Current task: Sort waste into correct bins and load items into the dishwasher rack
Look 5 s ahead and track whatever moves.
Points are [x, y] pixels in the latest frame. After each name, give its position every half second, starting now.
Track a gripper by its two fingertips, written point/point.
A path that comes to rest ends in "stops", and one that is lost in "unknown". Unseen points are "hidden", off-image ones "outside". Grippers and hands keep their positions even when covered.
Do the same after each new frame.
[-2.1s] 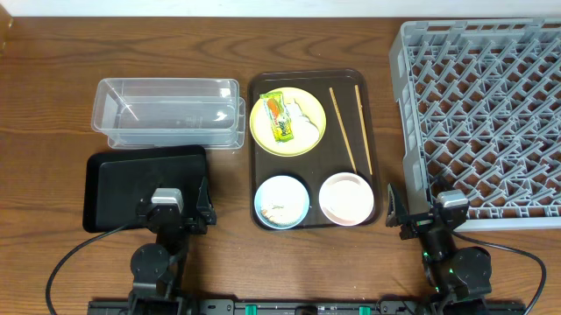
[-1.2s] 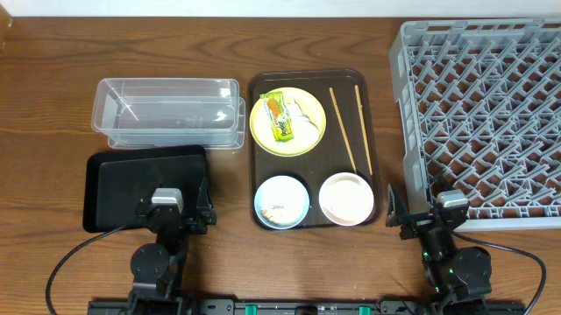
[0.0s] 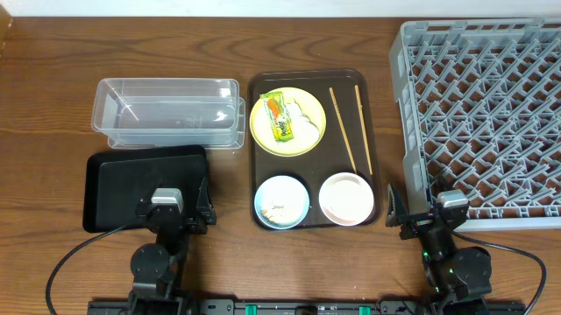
white cup: [347, 199] [347, 199] [347, 199] [347, 199] [347, 199] [347, 199] [347, 199] [345, 196] [334, 177] [311, 146] [312, 156]
left gripper: [147, 182]/[204, 178] [147, 182]/[204, 178] [151, 181]/[208, 178] [164, 164]/[218, 165] [202, 164]/[247, 163] [270, 187]/[297, 178] [322, 203]/[335, 190] [327, 197]/[336, 189] [313, 176]/[317, 173] [287, 142]/[287, 145] [286, 150]/[286, 154]
right gripper: [390, 185]/[441, 178] [390, 185]/[441, 178] [389, 184]/[441, 178] [389, 176]/[441, 169] [393, 168]/[433, 158] [400, 163]/[416, 146] [406, 161]/[403, 139] [405, 166]/[399, 144] [394, 163]/[394, 139] [352, 154]/[372, 122] [319, 176]/[326, 133]

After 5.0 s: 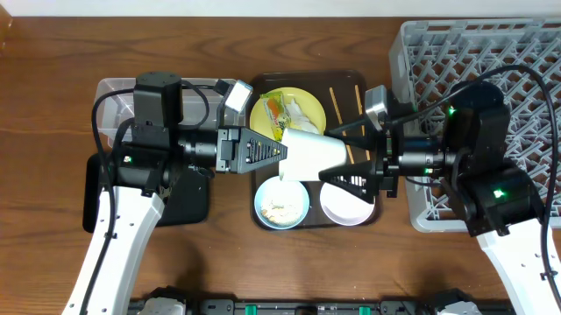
white cup: [312, 156] [319, 147] [400, 148] [456, 166] [454, 175] [443, 178] stops
light blue bowl: [281, 202] [281, 202] [281, 202] [281, 202] [281, 202] [281, 202] [281, 202] [282, 201] [277, 191] [246, 179] [208, 167]
rice food scraps: [280, 208] [280, 208] [280, 208] [280, 208] [280, 208] [280, 208] [280, 208] [280, 208] [276, 198] [244, 195] [205, 195]
left gripper: [287, 151]/[287, 154] [287, 149]/[287, 153] [290, 151]/[290, 153] [290, 151]/[290, 153] [291, 150]/[291, 153] [293, 155]/[295, 156] [296, 184]/[309, 173] [298, 191]/[310, 180] [297, 183]/[303, 177] [257, 169]/[261, 167] [208, 154]/[209, 155]
right gripper: [319, 176]/[325, 133] [326, 167]/[340, 133] [401, 162]/[420, 137] [451, 171]/[470, 145] [453, 170]/[464, 145] [446, 163]/[447, 141] [439, 159]/[426, 134] [436, 159]/[420, 134] stops

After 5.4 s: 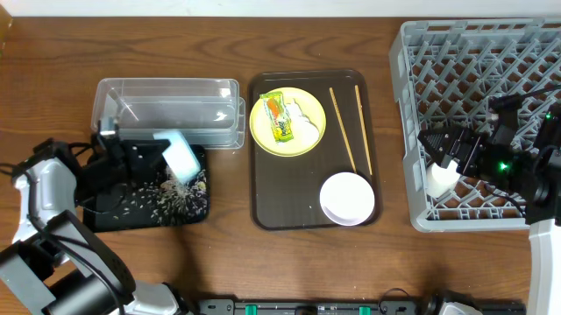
light blue bowl: [178, 157] [178, 161] [191, 167] [208, 173] [225, 180] [265, 185] [277, 190] stops
rice food scraps: [174, 194] [169, 192] [167, 190] [165, 189] stops
green-yellow snack wrapper: [277, 116] [277, 116] [277, 116] [277, 116] [277, 116] [277, 116] [277, 116] [262, 113] [243, 108] [224, 104] hidden
left gripper: [169, 142]/[168, 145] [170, 146]/[169, 150] [189, 152]/[190, 154] [214, 159]/[216, 158] [238, 166]/[242, 163] [283, 176]/[289, 172] [278, 130]/[295, 135] [259, 114]/[275, 119] [240, 108]/[252, 112] [221, 103]/[228, 105] [241, 106]/[259, 110]

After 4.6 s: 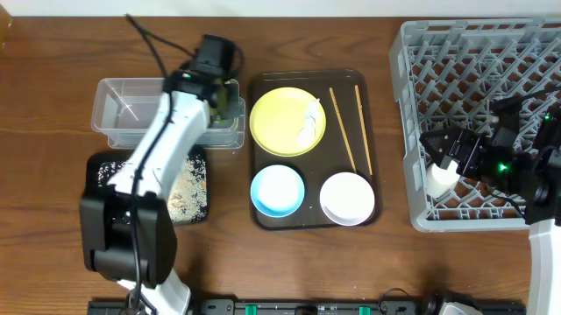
crumpled white napkin: [309, 123] [309, 123] hidden hidden hidden [179, 135] [176, 135] [176, 135] [176, 135] hidden [176, 135]
left gripper: [217, 101]/[224, 103] [247, 107]/[268, 111] [297, 122]/[316, 129] [303, 125]/[309, 128] [227, 105]/[236, 107] [212, 111]/[232, 114] [272, 107]/[296, 115] [262, 114]/[293, 123] [252, 121]/[290, 131] [210, 138]/[252, 150] [158, 151]/[216, 151]

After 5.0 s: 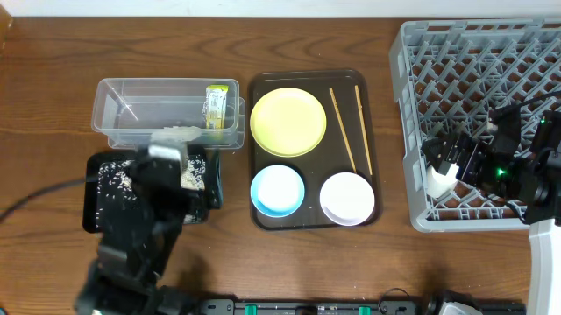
wooden chopstick: [343, 129] [343, 129] [343, 129] [343, 129] [343, 129] [343, 129] [343, 129] [374, 108] [418, 81] [427, 90] hidden
left gripper: [158, 151]/[216, 151] [184, 174]/[229, 183] [188, 178]/[231, 186] stops
right gripper: [436, 167]/[421, 145] [436, 167]/[421, 145] [436, 167]/[421, 145] [436, 166]/[421, 144] [424, 156]/[416, 136] [364, 140]/[375, 132] [341, 138]/[354, 135] [372, 128]/[380, 127] [414, 112]/[420, 112] [409, 114]/[418, 114] [356, 129]/[372, 126]

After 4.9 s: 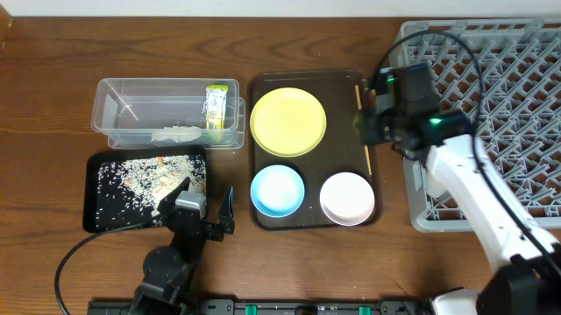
wooden chopstick: [364, 129] [361, 130] [360, 130] [359, 130] [354, 129] [408, 94] hidden hidden hidden hidden hidden
right gripper: [357, 128]/[373, 124] [356, 134]/[368, 131] [357, 136]/[366, 133] [355, 134]/[364, 131] [352, 136]/[359, 134] [406, 113]/[412, 113] [403, 130]/[413, 128] [364, 174]/[379, 167] [367, 190]/[377, 185] [374, 190]/[384, 187] [373, 193]/[386, 190]

